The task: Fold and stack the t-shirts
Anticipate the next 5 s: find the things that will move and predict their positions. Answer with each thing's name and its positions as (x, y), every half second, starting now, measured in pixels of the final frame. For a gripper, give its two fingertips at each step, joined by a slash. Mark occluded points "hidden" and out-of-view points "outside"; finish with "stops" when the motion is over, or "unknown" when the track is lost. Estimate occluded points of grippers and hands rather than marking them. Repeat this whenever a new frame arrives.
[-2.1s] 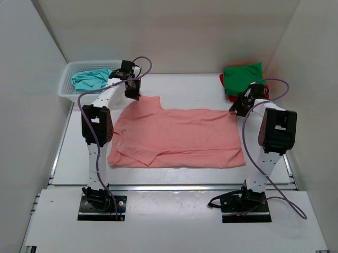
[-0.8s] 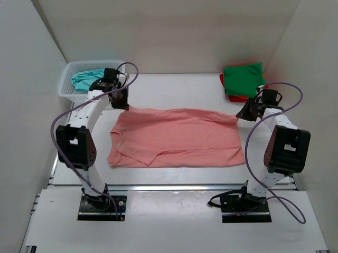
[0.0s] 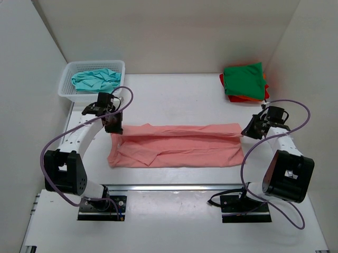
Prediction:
pink t-shirt: (176, 146) (176, 147) (176, 148) (176, 148) (186, 141) (180, 138) (173, 133) (173, 133) (168, 134) (169, 127) (170, 125)
robot's left gripper: (122, 132)/(122, 132) (120, 142)/(120, 142) (116, 144)/(120, 144) (132, 152)/(134, 151) (153, 121)/(154, 121) (161, 102)/(162, 101) (157, 93)/(158, 93) (157, 88)/(158, 88) (163, 100)/(163, 100) (164, 85)/(165, 85) (157, 154)/(159, 154)
robot's right gripper: (242, 132)/(243, 133) (241, 138)/(242, 138) (243, 137)/(249, 140) (227, 132)/(228, 133) (211, 157)/(212, 157) (174, 164)/(175, 164) (163, 139)/(167, 138) (183, 132)/(188, 130) (174, 152)/(177, 150) (175, 137)/(180, 135) (195, 158)/(200, 158)

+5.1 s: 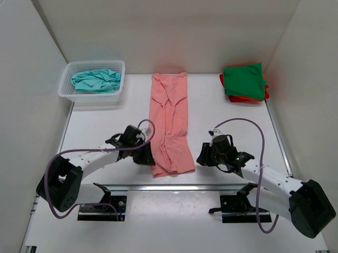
pink t-shirt: (170, 125) (170, 125) (169, 126) (169, 129) (169, 129) (169, 117) (168, 114) (168, 114) (169, 114) (169, 114) (170, 107)
robot's left gripper: (153, 163)/(155, 163) (155, 164)/(158, 164) (155, 169)/(155, 169) (149, 176)/(149, 176) (151, 159)/(151, 159) (149, 135)/(149, 135) (150, 117)/(152, 116) (148, 114)/(150, 112) (144, 141)/(149, 139) (147, 146)/(153, 144) (154, 127)/(154, 127)
robot's right gripper: (197, 160)/(202, 160) (198, 161)/(203, 161) (192, 164)/(200, 164) (185, 172)/(187, 172) (188, 166)/(189, 166) (185, 137)/(186, 137) (187, 118)/(190, 121) (190, 114)/(195, 117) (188, 147)/(196, 150) (185, 145)/(189, 147) (185, 133)/(186, 133)

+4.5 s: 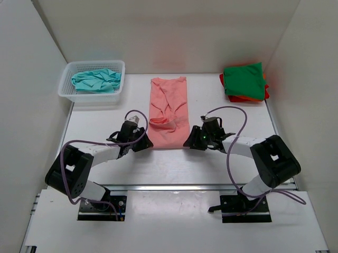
pink t-shirt: (169, 114) (170, 107) (170, 119) (171, 124) (171, 114) (170, 114) (170, 112) (169, 111) (189, 103) (225, 84) (247, 74)
robot's left gripper: (146, 146)/(152, 144) (155, 128)/(155, 128) (146, 160)/(146, 160) (149, 142)/(149, 142) (149, 97)/(151, 96) (150, 110)/(152, 108) (157, 116)/(157, 116) (156, 118)/(156, 118) (148, 122)/(148, 122) (144, 128)/(144, 128) (144, 131)/(144, 131)
robot's right gripper: (184, 145)/(190, 147) (185, 134)/(186, 134) (191, 166)/(192, 166) (191, 141)/(192, 142) (191, 85)/(196, 87) (189, 112)/(199, 115) (174, 104)/(182, 110) (172, 109)/(173, 109) (195, 95)/(196, 94) (225, 81)/(227, 81) (261, 64)/(263, 64)

